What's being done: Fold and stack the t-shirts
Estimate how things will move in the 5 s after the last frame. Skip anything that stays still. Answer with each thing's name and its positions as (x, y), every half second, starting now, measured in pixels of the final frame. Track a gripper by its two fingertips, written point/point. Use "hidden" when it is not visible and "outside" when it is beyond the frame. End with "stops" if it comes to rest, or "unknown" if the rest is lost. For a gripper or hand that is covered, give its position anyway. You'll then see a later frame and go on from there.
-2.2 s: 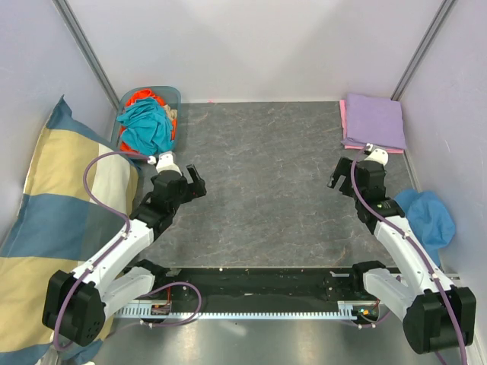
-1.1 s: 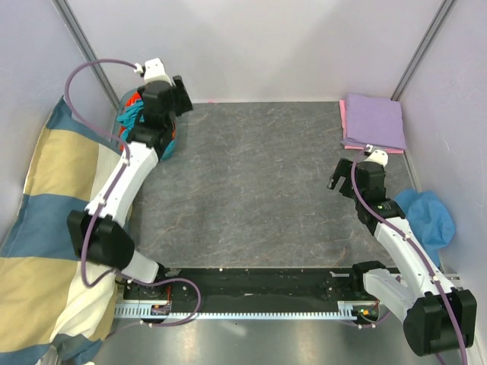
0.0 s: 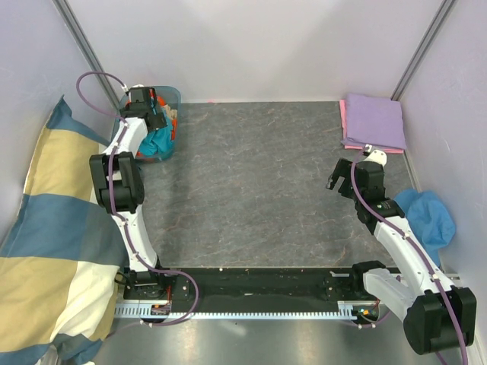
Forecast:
teal t-shirt: (146, 127) (147, 128) (151, 98) (206, 98) (259, 179) (250, 212) (250, 212) (249, 211) (250, 201) (257, 195) (272, 204)
robot's left gripper: (138, 132)/(159, 125) (154, 134)/(154, 134) (141, 73)/(141, 73) (191, 45)/(191, 45) (238, 172)/(238, 172) (226, 215)/(226, 215) (224, 213)/(224, 213) (224, 212)/(224, 212) (220, 209)/(220, 209) (217, 182)/(219, 182) (210, 188)/(213, 188)
robot's right gripper: (331, 177)/(355, 185) (331, 178)/(355, 186) (330, 178)/(354, 186) (331, 177)/(355, 185) (333, 171)/(358, 180) (317, 179)/(341, 186) (278, 205)/(299, 207) (270, 216)/(278, 216) (276, 205)/(276, 205) (302, 175)/(302, 175) (318, 177)/(318, 177)

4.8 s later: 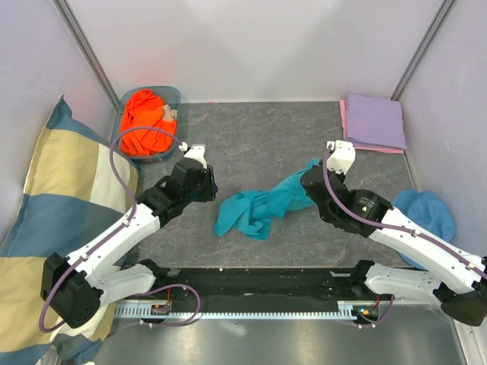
teal t-shirt: (268, 203) (280, 207) (280, 207) (280, 207) (276, 199) (264, 179) (259, 176) (261, 175) (252, 187) stops
robot's left gripper: (207, 187)/(217, 188) (212, 195)/(220, 196) (222, 213)/(236, 213) (232, 218)/(246, 218) (235, 210)/(235, 210) (181, 140)/(181, 140) (157, 146)/(157, 146) (153, 148)/(153, 148) (177, 146)/(177, 146) (183, 142)/(206, 138) (205, 209)/(229, 206)
robot's right gripper: (316, 176)/(316, 176) (320, 177)/(320, 177) (319, 178)/(319, 178) (318, 179)/(318, 179) (319, 179)/(319, 179) (342, 169)/(342, 169) (370, 170)/(370, 170) (372, 174)/(372, 174) (344, 183)/(344, 183) (331, 179)/(331, 179) (324, 180)/(324, 180)

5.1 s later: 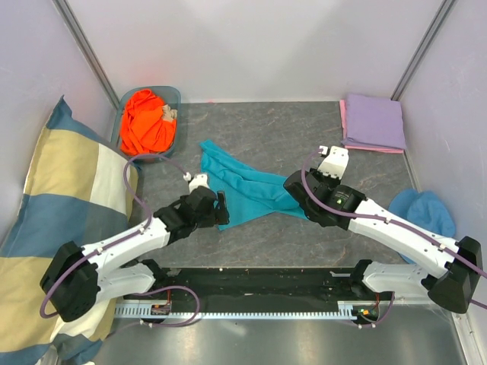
teal t-shirt: (250, 188) (250, 188) (250, 188) (250, 189) (251, 193) (251, 196) stops
robot's left gripper: (203, 216)/(227, 213) (207, 226)/(229, 223) (215, 225)/(233, 223) (229, 225)/(229, 225) (205, 199)/(205, 199) (184, 187)/(184, 187) (178, 181)/(178, 181) (179, 183)/(179, 183) stops
robot's right gripper: (323, 180)/(323, 180) (322, 183)/(322, 183) (323, 183)/(323, 183) (323, 183)/(323, 183) (324, 188)/(324, 188) (314, 200)/(336, 205) (317, 217)/(334, 220) (310, 227)/(325, 231) (308, 235)/(322, 237) (307, 233)/(317, 235) (315, 224)/(315, 224)

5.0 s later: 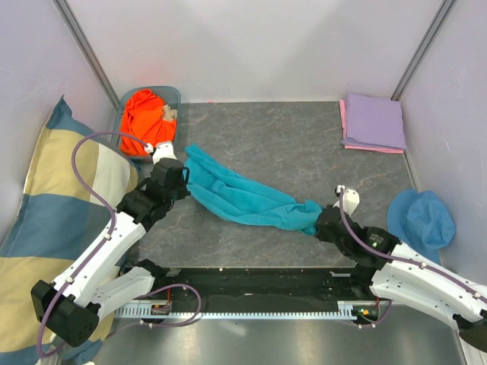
teal t-shirt: (249, 198) (273, 189) (268, 183) (264, 193) (261, 191) (262, 160) (274, 147) (272, 161) (268, 179) (264, 196) (263, 193)
robot's left gripper: (181, 183)/(181, 183) (180, 147)/(180, 147) (152, 141)/(152, 141) (159, 155)/(159, 155) (173, 144)/(173, 144) (173, 83)/(173, 83) (164, 128)/(164, 128) (117, 130)/(117, 130) (205, 150)/(205, 150) (205, 133)/(205, 133) (186, 123)/(207, 118)
robot's right gripper: (315, 224)/(315, 224) (333, 165)/(333, 165) (359, 164)/(359, 164) (346, 173)/(346, 173) (340, 161)/(340, 161) (342, 88)/(342, 88) (346, 109)/(346, 109) (423, 97)/(423, 97) (321, 142)/(321, 142) (328, 130)/(328, 130) (324, 121)/(345, 127)

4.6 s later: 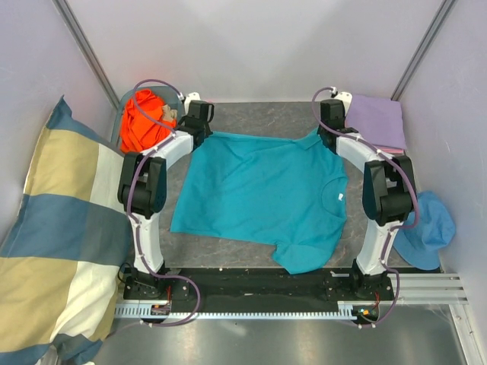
robot's left gripper: (202, 131)/(202, 131) (185, 123)/(207, 117) (205, 153)/(229, 150) (205, 178)/(229, 177) (207, 184)/(231, 182) (208, 184)/(232, 183) (208, 186)/(232, 185) stops
robot's right gripper: (329, 128)/(329, 128) (327, 120)/(349, 126) (318, 149)/(342, 156) (309, 164)/(331, 171) (294, 152)/(314, 157) (284, 144)/(304, 148) (283, 141)/(303, 146) (283, 141)/(303, 145) (283, 129)/(302, 132) (286, 120)/(306, 122) (294, 130)/(315, 134)

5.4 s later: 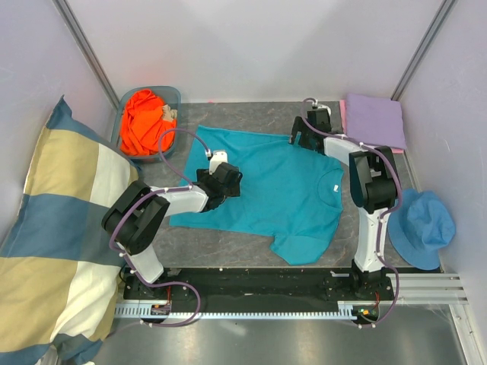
robot's right gripper: (293, 140)/(313, 145) (291, 138)/(311, 143) (290, 137)/(310, 142) (289, 133)/(309, 138) (288, 130)/(308, 135) (282, 107)/(300, 110) (298, 114)/(319, 118) (315, 166)/(339, 173) (318, 199)/(342, 208) (293, 179)/(314, 184) (277, 163)/(297, 167)

